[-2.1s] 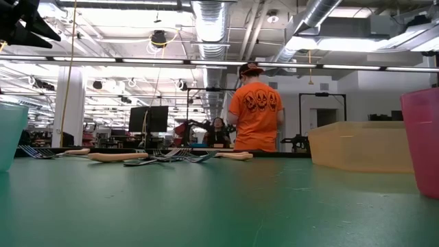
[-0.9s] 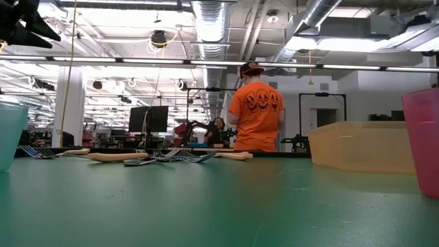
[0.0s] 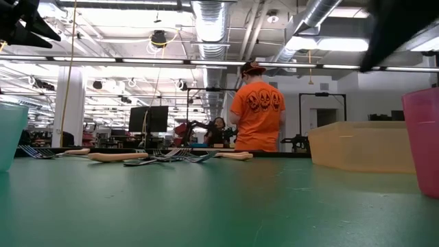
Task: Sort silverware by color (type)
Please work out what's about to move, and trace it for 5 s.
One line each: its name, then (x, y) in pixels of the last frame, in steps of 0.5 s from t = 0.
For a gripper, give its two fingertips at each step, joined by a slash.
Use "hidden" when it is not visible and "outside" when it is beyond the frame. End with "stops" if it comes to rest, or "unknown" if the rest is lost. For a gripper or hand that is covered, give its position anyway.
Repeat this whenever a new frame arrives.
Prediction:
fork with light wooden handle: (217, 156) (217, 156) (217, 156) (217, 156) (217, 156) (217, 156) (217, 156) (217, 156) (218, 155) (217, 155) (205, 148)
robot's right gripper: (363, 77)/(359, 77) (232, 59)/(235, 62) (183, 50)/(189, 55) (160, 105)/(167, 107) (170, 105)/(177, 106) (228, 145)/(234, 143) (230, 151)/(240, 149) (229, 158)/(240, 155) (236, 160)/(241, 159) (232, 161)/(236, 160) (213, 151)/(218, 151)

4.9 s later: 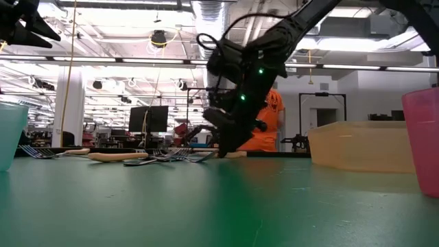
fork with light wooden handle: (211, 154) (185, 126) (150, 86) (123, 31) hidden hidden hidden hidden hidden hidden hidden
fork with light wooden handle: (130, 156) (121, 154) (118, 155) stops
fork with light wooden handle: (214, 154) (204, 154) stops
robot's right gripper: (219, 155)/(223, 155) (193, 130)/(197, 131) (157, 96)/(162, 98) (106, 15)/(109, 20) outside outside outside outside outside outside outside

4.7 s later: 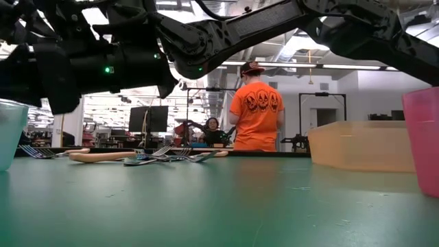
robot's right gripper: outside outside outside outside outside outside (78, 56)/(85, 55) (109, 91)/(116, 92) (146, 144)/(155, 144) (153, 148)/(161, 148) (163, 151)/(171, 150)

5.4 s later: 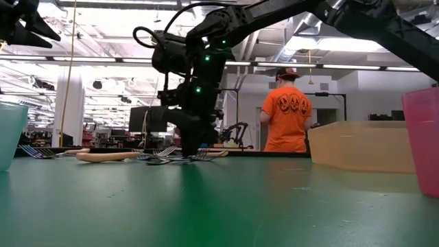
fork with light wooden handle: (123, 156) (123, 156) (123, 156) (124, 156) (129, 156) (132, 156) (132, 156) (131, 156) (124, 156) (120, 156) (120, 156)
iridescent blue-purple fork: (182, 157) (182, 157) (182, 157) (183, 157) (183, 158) (184, 158) (182, 157) (181, 154) (189, 141) (200, 127) (223, 103)
robot's right gripper: (190, 157)/(196, 153) (183, 155)/(188, 150) (179, 138)/(182, 136) (174, 143)/(179, 142) (174, 157)/(178, 155) (177, 161)/(179, 160) (180, 168)/(180, 168) (171, 151)/(171, 151) (187, 141)/(188, 141) (198, 122)/(199, 120) (216, 106)/(217, 105)

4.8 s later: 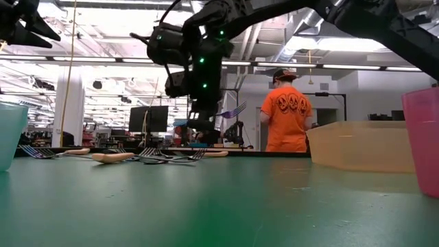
iridescent blue-purple fork: (211, 117) (241, 82) (296, 84) (344, 96) (366, 113) hidden hidden hidden hidden hidden hidden
robot's right gripper: (206, 114)/(207, 113) (237, 84)/(237, 83) (279, 68)/(280, 67) (331, 95)/(331, 94) (370, 115)/(370, 114) (380, 132)/(380, 131) (382, 144)/(382, 143) (392, 155)/(392, 154) (389, 158)/(389, 157) stops

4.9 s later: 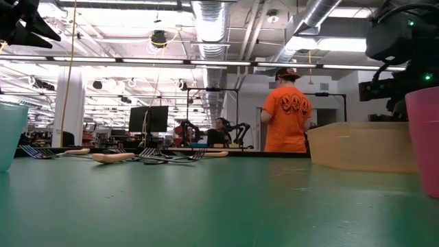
silver metal fork: (174, 159) (174, 159) (174, 159) (174, 159) (174, 159) (173, 159) (172, 159) (186, 159) (209, 159) (217, 159) (217, 159)
robot's right gripper: (390, 159)/(389, 156) (379, 149)/(378, 147) (334, 109)/(334, 109) (270, 65)/(271, 68) (215, 86)/(219, 88) (190, 125)/(196, 125) (177, 154)/(185, 154) (183, 161)/(190, 161) (211, 153)/(218, 151) (213, 140)/(220, 139) (214, 154)/(221, 153)

